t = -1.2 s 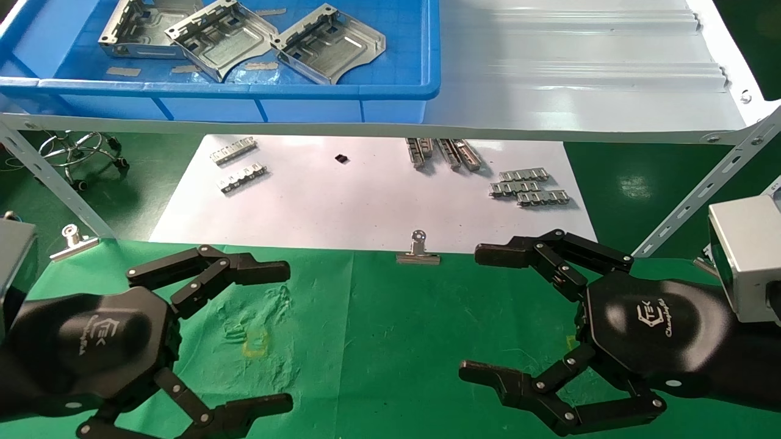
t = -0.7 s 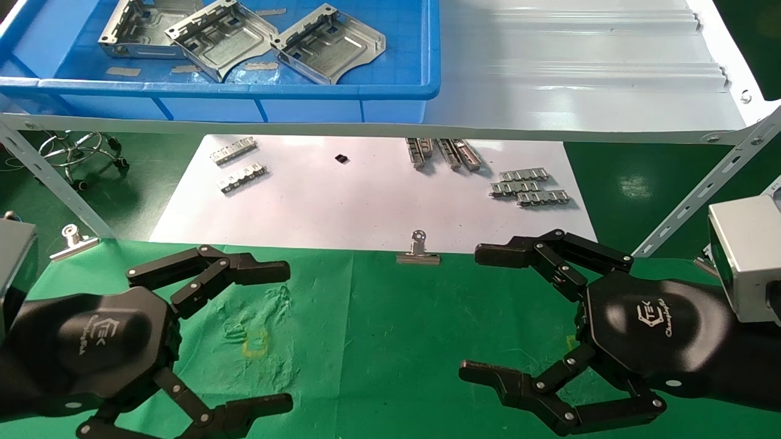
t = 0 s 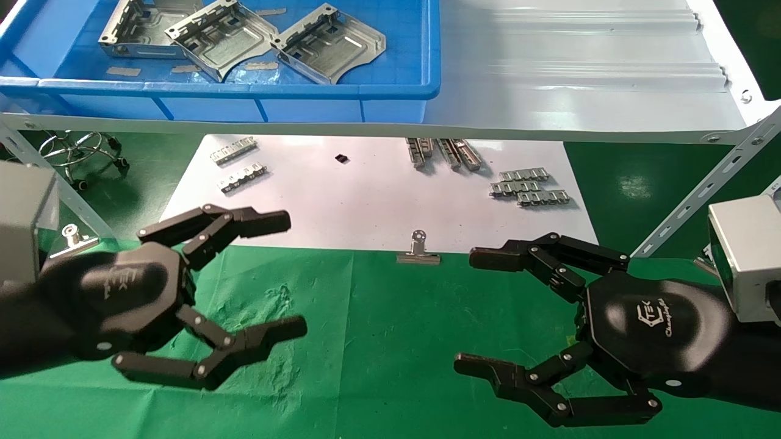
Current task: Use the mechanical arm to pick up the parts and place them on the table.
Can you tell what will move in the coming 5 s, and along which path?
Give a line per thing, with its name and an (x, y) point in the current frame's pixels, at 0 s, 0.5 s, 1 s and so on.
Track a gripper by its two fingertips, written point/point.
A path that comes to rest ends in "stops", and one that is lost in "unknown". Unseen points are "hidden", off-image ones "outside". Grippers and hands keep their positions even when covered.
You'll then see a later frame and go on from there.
silver metal bracket: (150, 28) (150, 28) (150, 28) (150, 28) (150, 28) (150, 28) (150, 28) (146, 29) (141, 10) (149, 2) (214, 86)
robot's left gripper: (280, 314)/(270, 228) (273, 121)/(241, 68) (221, 22)/outside (176, 2)/outside (148, 15)/outside (143, 23)/(90, 4) (138, 28)/(96, 14) (127, 27)/(108, 20) outside outside (196, 49)/(191, 41)
robot's right gripper: (426, 368)/(437, 265) (417, 347)/(425, 278) (413, 322)/(416, 297) (413, 312)/(414, 306) stops

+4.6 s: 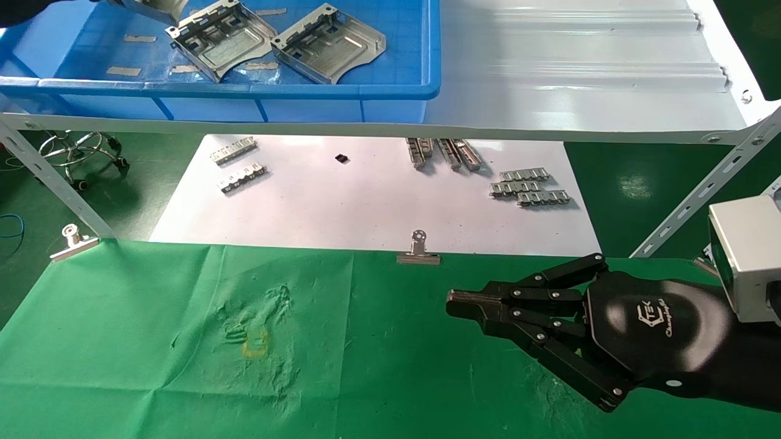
silver metal bracket: (151, 1) (229, 107) (233, 338) (243, 339) (253, 340) stops
robot's left gripper: outside (203, 84)/(199, 75) (231, 289)/(232, 278) (236, 337)/(237, 329) (251, 325)/(252, 317) (255, 323)/(256, 314) (251, 318)/(253, 300) (255, 328)/(255, 283) (267, 332)/(263, 269) (271, 340)/(267, 266) (268, 374)/(267, 282)
robot's right gripper: (413, 312)/(414, 307) (413, 312)/(414, 307) (413, 312)/(414, 307) (413, 312)/(414, 307) (413, 312)/(414, 307) (413, 312)/(414, 307) (413, 312)/(414, 307) (413, 312)/(414, 306) (413, 318)/(415, 301) (415, 340)/(422, 283) (424, 365)/(435, 266)

